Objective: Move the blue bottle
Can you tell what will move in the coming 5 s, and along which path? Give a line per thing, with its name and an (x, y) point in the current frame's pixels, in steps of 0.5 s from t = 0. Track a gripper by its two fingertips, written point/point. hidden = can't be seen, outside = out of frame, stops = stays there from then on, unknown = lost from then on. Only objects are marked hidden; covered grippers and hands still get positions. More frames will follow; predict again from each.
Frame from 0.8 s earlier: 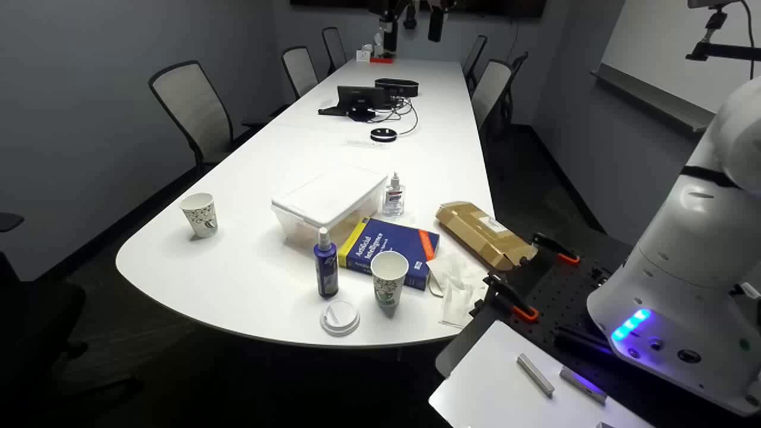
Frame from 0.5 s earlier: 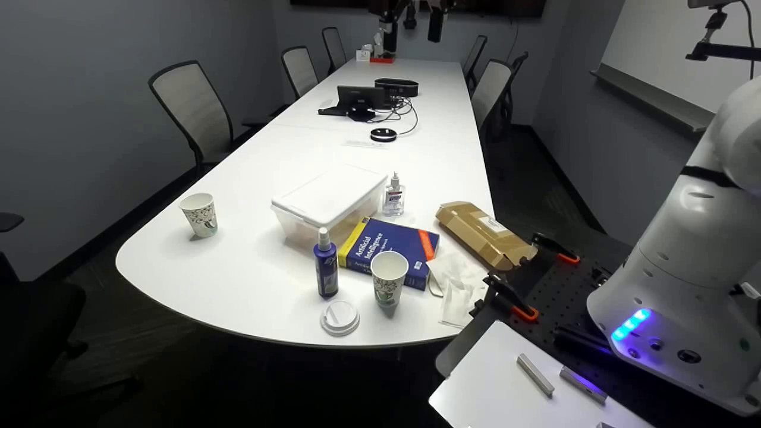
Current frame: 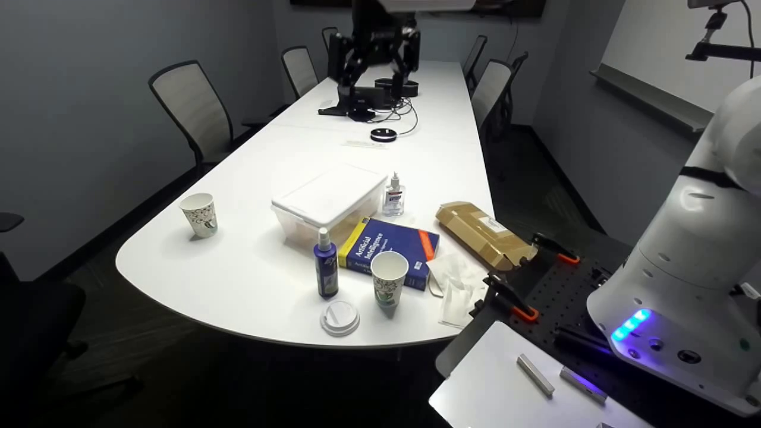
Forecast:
blue spray bottle: (326, 266) (326, 266) (326, 266) (326, 266) (325, 265) (324, 264) (326, 257) (341, 211) (357, 164) (388, 152) (424, 152)
gripper: (391, 99)/(349, 108) (367, 188)/(327, 200) (353, 226)/(316, 239) (337, 235)/(299, 247) (336, 238)/(300, 251) (330, 243)/(308, 251) (327, 243)/(316, 247) (325, 223)/(313, 226) (353, 146)/(341, 147) (410, 121)/(399, 120) (449, 123)/(439, 122)

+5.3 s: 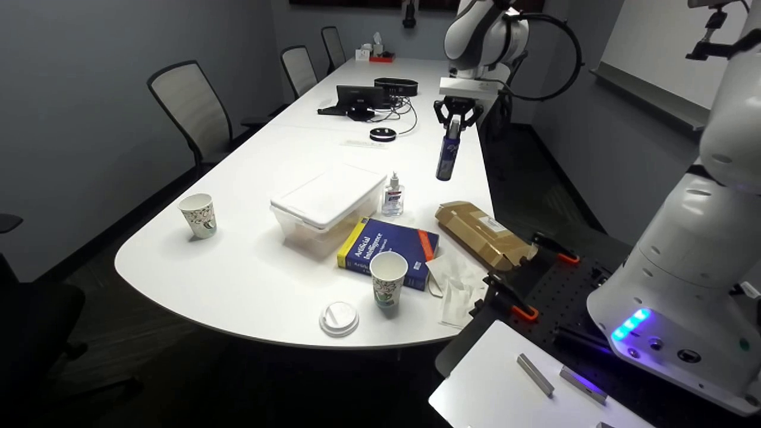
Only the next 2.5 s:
blue spray bottle: (448, 152) (446, 174) (439, 179) (436, 187) stops
gripper: (457, 136)/(448, 135) (454, 162)/(445, 161) (447, 164)/(438, 163) (447, 172)/(433, 170) (445, 156)/(418, 152) (426, 130)/(395, 130)

